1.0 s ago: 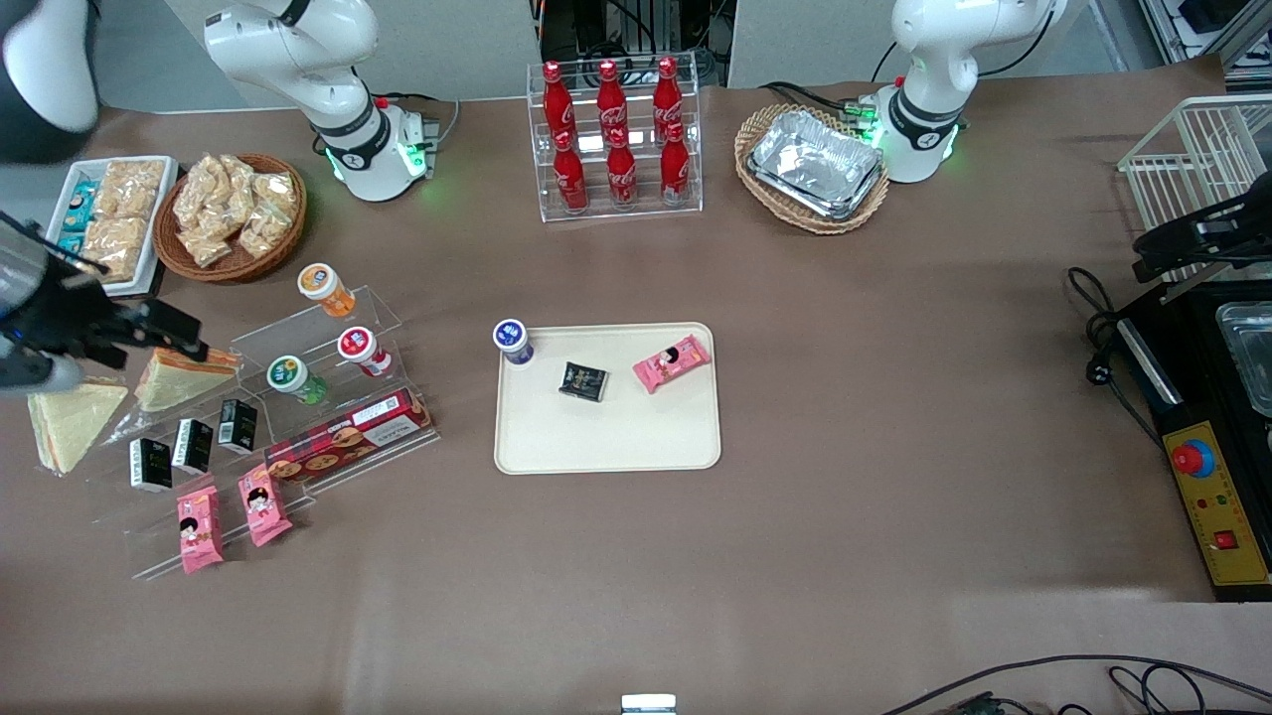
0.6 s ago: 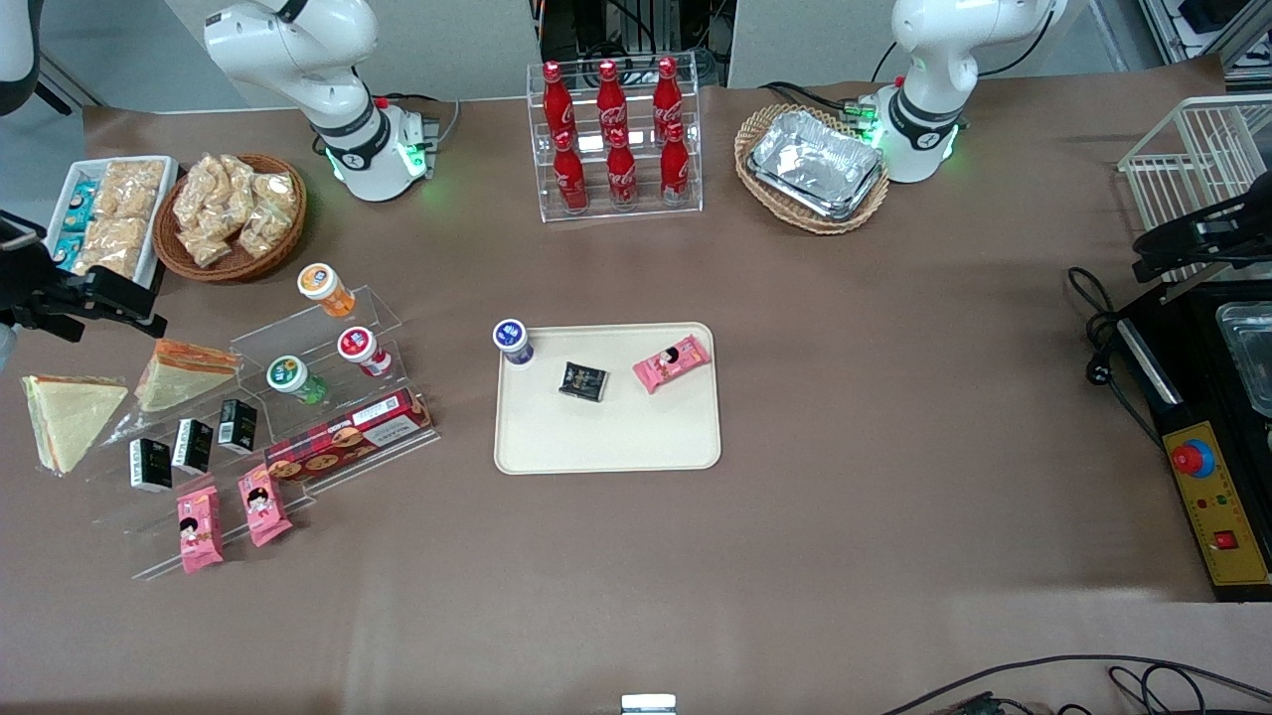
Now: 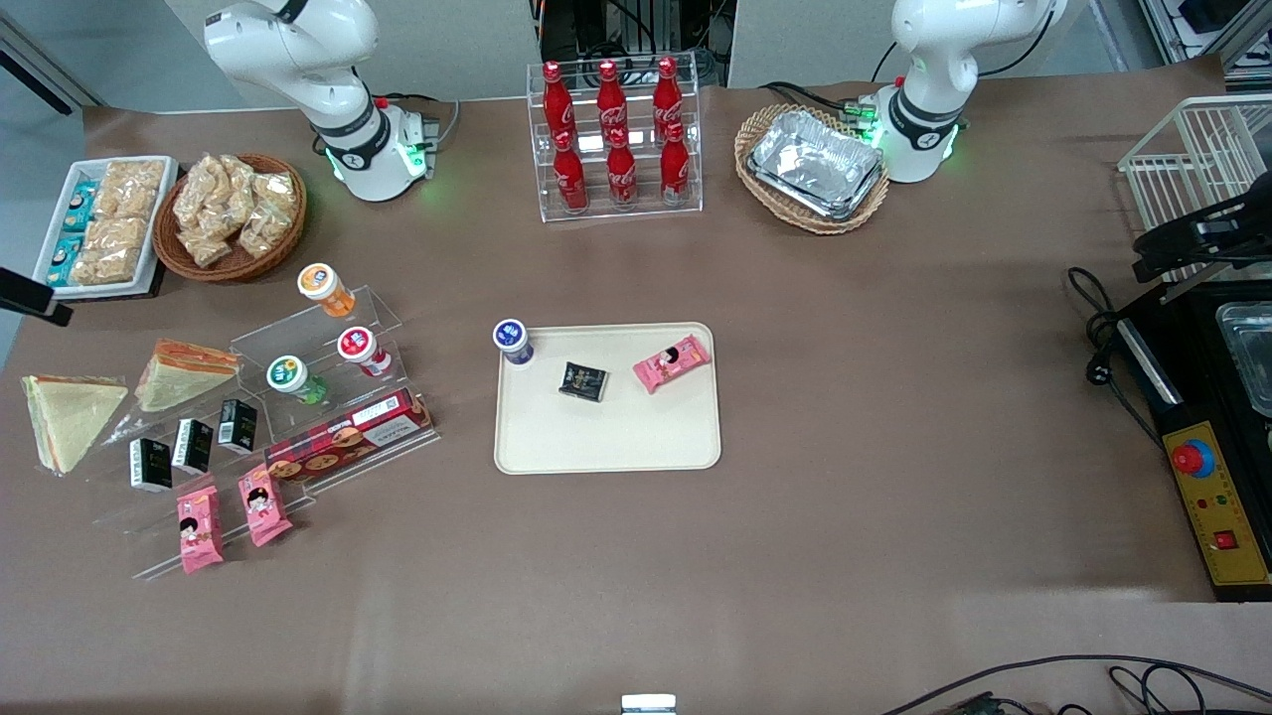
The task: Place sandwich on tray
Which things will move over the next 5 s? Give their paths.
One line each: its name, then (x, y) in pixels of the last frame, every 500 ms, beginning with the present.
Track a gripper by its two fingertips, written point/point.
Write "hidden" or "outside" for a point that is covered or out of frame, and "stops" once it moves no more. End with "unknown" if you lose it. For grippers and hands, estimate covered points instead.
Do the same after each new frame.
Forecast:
wrapped triangular sandwich: (70, 417) (70, 417) (70, 417) (70, 417) (70, 417) (70, 417) (71, 418) (64, 422) (77, 419) (145, 401) (350, 387)
black robot gripper: (70, 318)/(60, 310) (21, 333)/(11, 328) (24, 380)/(12, 386) (29, 398)/(19, 404) (35, 406)/(27, 410) (61, 412)/(52, 415) (83, 416)/(73, 418) (76, 417)/(69, 420) (82, 409)/(74, 406) (143, 387)/(127, 367) (333, 372)/(339, 350)

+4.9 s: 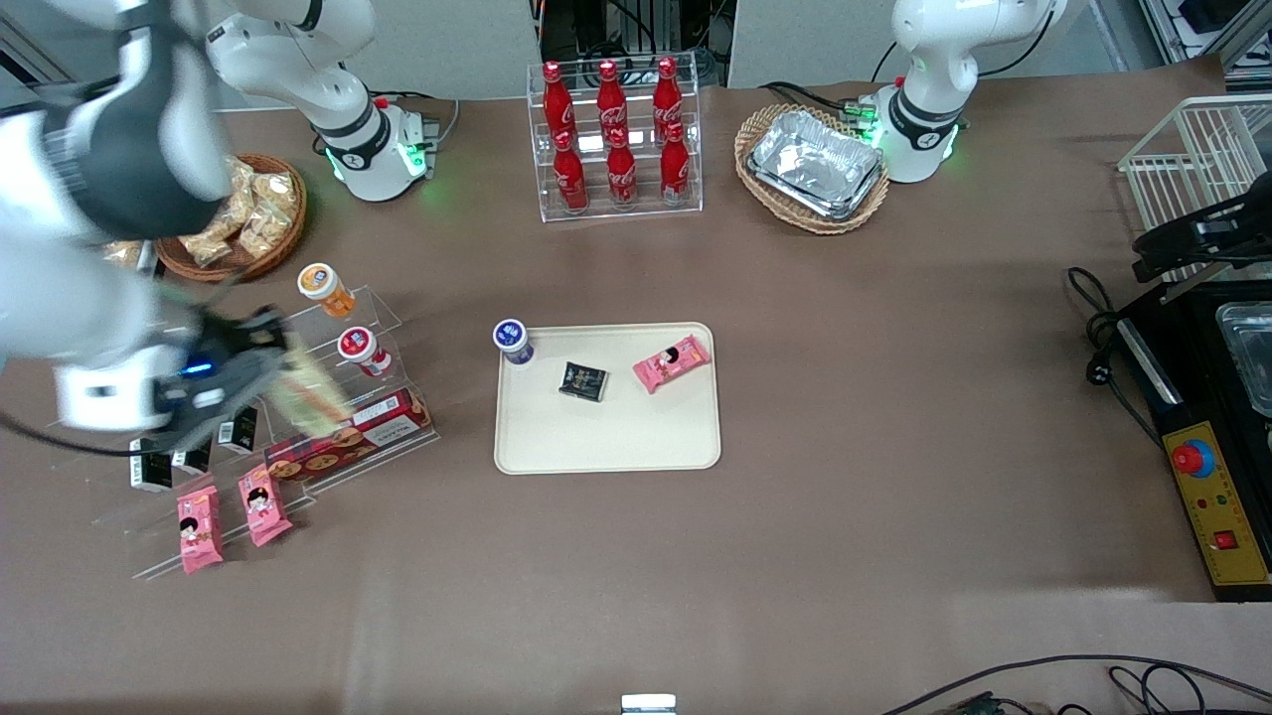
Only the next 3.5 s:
wrapped triangular sandwich: (302, 391) (503, 375) (557, 407) (587, 431) (597, 437) (608, 443) stops
black robot gripper: (282, 371)/(286, 348) (496, 375)/(510, 357) (551, 412)/(562, 395) (581, 438)/(590, 421) (594, 444)/(600, 427) (606, 451)/(610, 433) (460, 416)/(470, 391) (330, 385)/(344, 353)

